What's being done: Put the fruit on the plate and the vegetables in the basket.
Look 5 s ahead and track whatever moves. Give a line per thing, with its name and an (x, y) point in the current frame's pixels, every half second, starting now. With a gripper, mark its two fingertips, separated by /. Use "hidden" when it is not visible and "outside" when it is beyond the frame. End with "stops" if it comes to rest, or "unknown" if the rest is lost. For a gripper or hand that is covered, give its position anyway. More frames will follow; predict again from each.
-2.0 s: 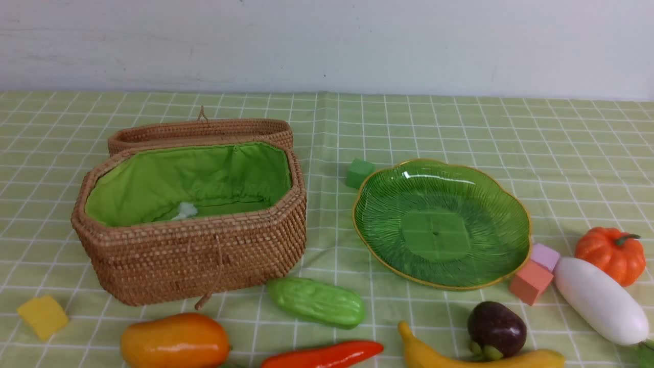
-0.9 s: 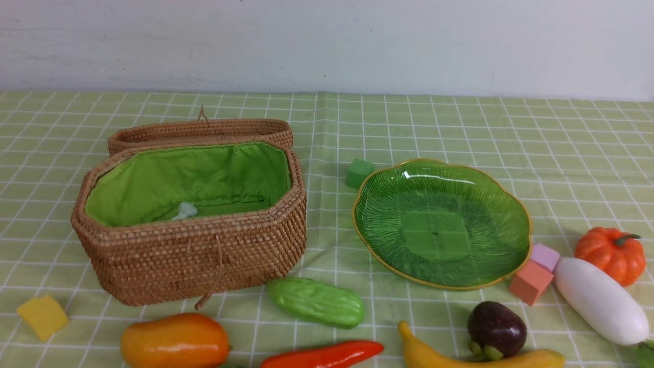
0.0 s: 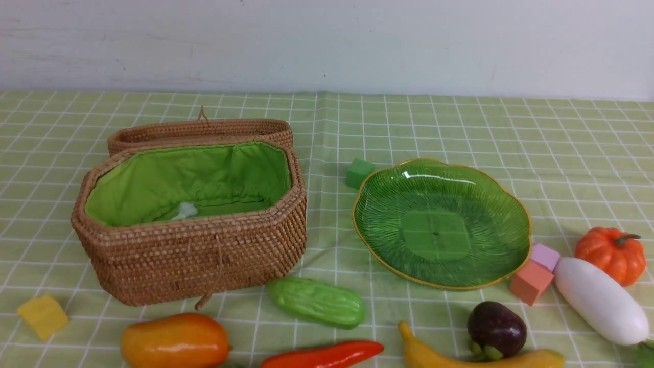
orange carrot with leaves: (315, 361) (315, 361) (315, 361) (315, 361) (315, 361) (315, 361) (315, 361) (307, 366) (249, 221) (202, 124) (193, 203)
robot's left gripper: outside outside outside outside (57, 294)/(81, 290) (66, 295)/(91, 302) outside outside outside outside outside
robot's right gripper: outside outside outside outside (469, 283)/(488, 267) outside/(376, 356) outside/(287, 348) outside/(293, 365) (276, 315)/(275, 280) (192, 122)/(215, 103) (181, 191)/(213, 148)

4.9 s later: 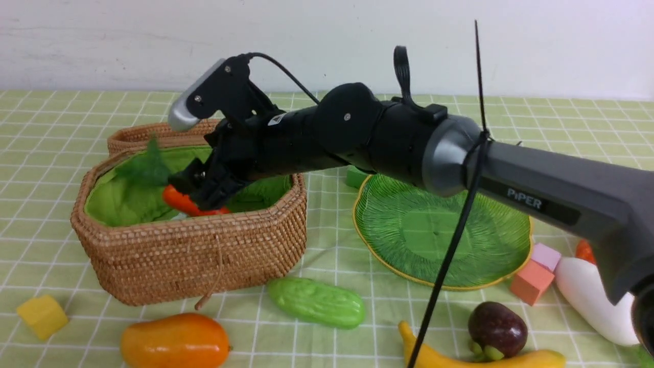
orange carrot with leaves: (196, 198) (179, 222) (179, 222) (179, 222) (179, 222) (179, 222) (179, 222) hidden hidden hidden hidden
green cucumber: (316, 302) (316, 302) (315, 296) (290, 251) (197, 107) (208, 158) (216, 195) (219, 210) stops
orange mango: (175, 342) (175, 342) (175, 342) (175, 342) (175, 342) (175, 342) (175, 342) (175, 342) (175, 342) (198, 331) (235, 312)
robot's left gripper: outside outside outside outside outside (18, 364)/outside (54, 325)/(117, 358) (126, 302)/(137, 367) (168, 292)/(172, 348) (184, 322)/outside (188, 332)/outside
robot's right gripper: (180, 181)/(212, 142) (307, 233)/(328, 194) (322, 319)/(337, 283) (327, 292)/(328, 257) (206, 154)/(228, 125) (203, 160)/(236, 121) (318, 150)/(335, 100) (422, 185)/(435, 132) (433, 200)/(442, 139) (447, 205)/(454, 139) (448, 207)/(455, 140)

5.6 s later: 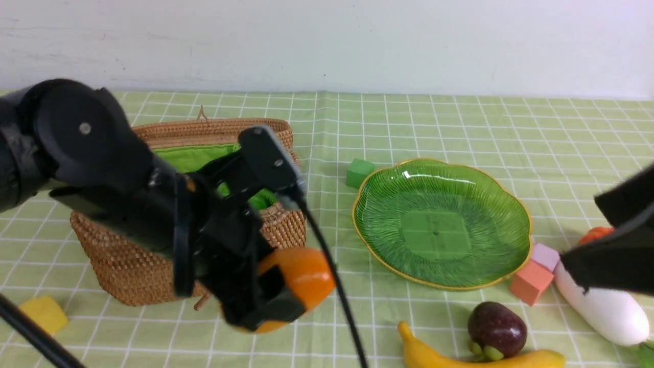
orange mango: (281, 289) (356, 256) (430, 222) (448, 225) (448, 225) (446, 224) stops
dark purple mangosteen: (497, 330) (497, 330) (497, 330) (497, 330) (497, 330) (483, 326) (473, 317) (486, 313) (485, 235) (469, 255) hidden
robot's left gripper: (265, 269)/(286, 317) (428, 179)/(466, 203) (419, 208)/(458, 225) (411, 169)/(456, 190) outside/(259, 4) (107, 262)/(107, 262) (167, 367)/(167, 367) (173, 366)/(173, 366) (178, 362)/(178, 362) (180, 365)/(180, 365) outside
robot's right gripper: (569, 259)/(598, 207) outside (649, 341)/outside (572, 299)/(635, 308) (497, 317)/(551, 320) (466, 325)/(514, 333) (448, 326)/(491, 333) (461, 323)/(506, 326) (458, 238)/(499, 243) (449, 247)/(499, 251) (484, 282)/(510, 250)

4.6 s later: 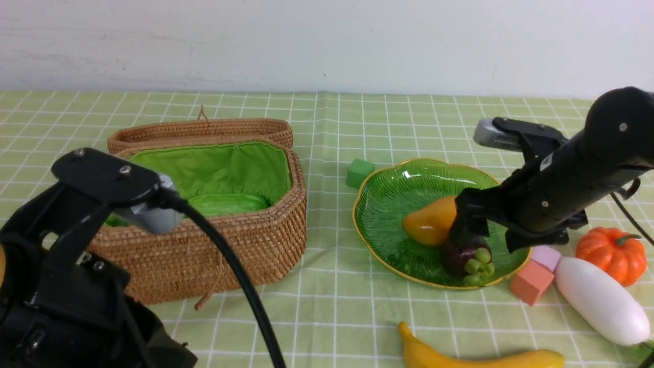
yellow banana: (475, 362) (475, 362) (478, 363) (414, 241) (392, 205) (400, 208) (410, 209) stops
white radish: (602, 302) (602, 302) (602, 302) (602, 302) (602, 302) (602, 302) (602, 302) (602, 302) (602, 302) (603, 290) (604, 265)
coral cube: (531, 282) hidden hidden (531, 282) (531, 282) (531, 282) (531, 282) (531, 282) (531, 282) (531, 287) (530, 296)
robot's left gripper: (179, 365)/(180, 366) outside outside outside outside outside outside outside outside outside outside
robot's right gripper: (452, 239)/(504, 243) (471, 321)/(482, 282) outside/(451, 363) (369, 282)/(384, 264) (378, 165)/(393, 181) (371, 150)/(403, 168) (446, 103)/(480, 97) (582, 215)/(624, 197) (587, 281)/(630, 264) (589, 309)/(632, 293) (580, 308)/(620, 295)

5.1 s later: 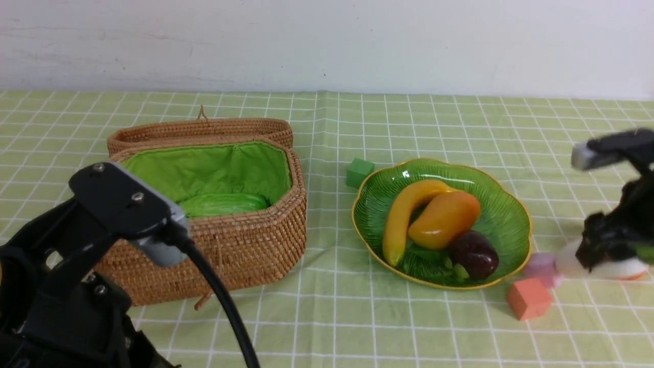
white radish: (605, 259) (443, 139) (200, 140) (207, 181) (212, 205) stops
lilac cube: (543, 270) (553, 278) stops
robot's left gripper: outside (78, 361)/outside outside outside outside (98, 346)/(116, 357) (147, 363)/outside (159, 367)/outside (160, 367)/outside (159, 367)/outside outside
robot's right gripper: (582, 269)/(622, 255) (427, 6)/(456, 2) (194, 147)/(224, 129) (213, 166)/(252, 147) (357, 121)/(391, 106) (639, 186)/outside (603, 219)/(653, 251) (594, 234)/(641, 262) (634, 224)/(640, 227) (639, 215)/(651, 220) (625, 218)/outside

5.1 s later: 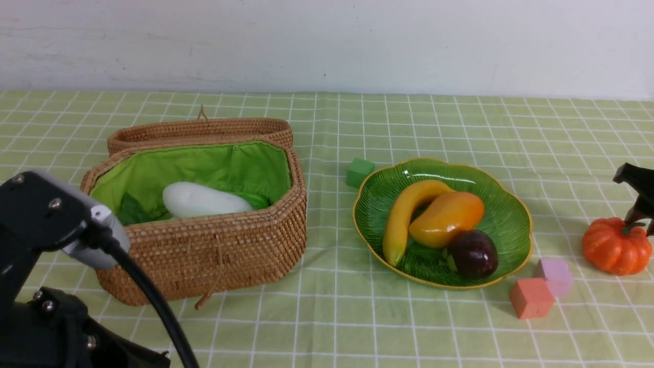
orange pumpkin: (616, 246) (624, 251) (621, 232) (404, 167) (260, 149) (250, 173) (255, 176) stops
robot's left gripper: outside outside outside (141, 353)/outside outside outside outside outside outside outside outside
robot's right gripper: (628, 219)/(650, 229) (637, 220)/(638, 221) (623, 197)/(625, 198) (427, 85)/(428, 86) (240, 135)/(244, 135) (249, 145)/(286, 143) (422, 78)/(463, 68) (598, 219)/(599, 219) outside outside outside

